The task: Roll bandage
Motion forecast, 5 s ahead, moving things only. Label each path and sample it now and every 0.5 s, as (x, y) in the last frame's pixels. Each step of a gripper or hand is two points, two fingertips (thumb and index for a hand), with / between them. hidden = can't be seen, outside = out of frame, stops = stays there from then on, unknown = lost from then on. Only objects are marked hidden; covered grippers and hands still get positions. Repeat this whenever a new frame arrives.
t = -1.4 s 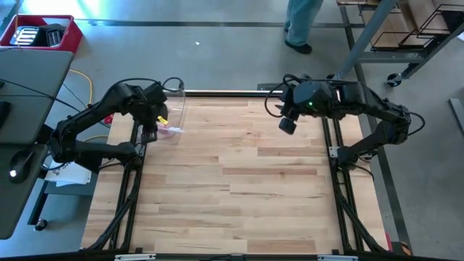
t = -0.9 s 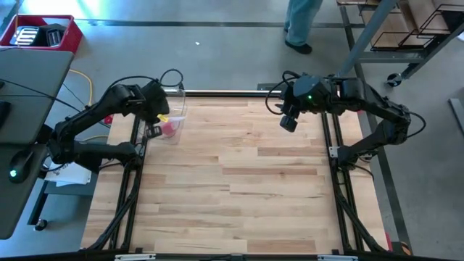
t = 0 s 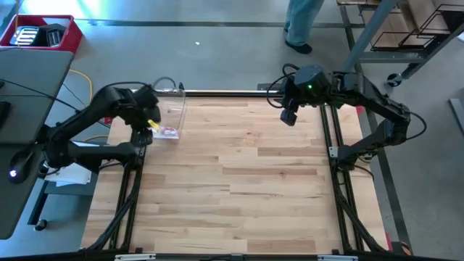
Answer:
robot's left gripper: (148, 128)/(150, 137) (167, 104)/(170, 111) (163, 86)/(165, 90) (163, 86)/(165, 89) (162, 99)/(164, 100) (161, 100)/(163, 102) (127, 96)/(129, 100) (167, 106)/(167, 107) (181, 126)/(181, 126) (186, 144)/(186, 144) (187, 144)/(187, 144)
robot's right gripper: (274, 100)/(277, 94) (302, 109)/(301, 104) (314, 120)/(311, 117) (296, 123)/(296, 123) (300, 144)/(300, 144) (292, 146)/(292, 146) stops

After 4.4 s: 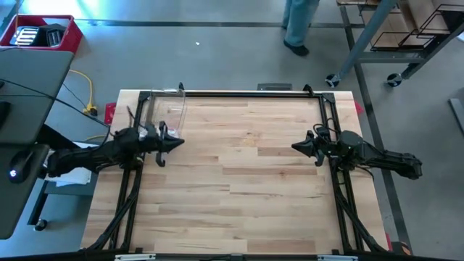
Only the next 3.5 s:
human hand: outside outside outside outside outside (0, 183)/(6, 175) (3, 166)/(13, 160) (7, 157)/(20, 151)
robot's left gripper: (185, 141)/(185, 141) (187, 144)/(187, 144) (185, 147)/(185, 147) (182, 156)/(182, 156) stops

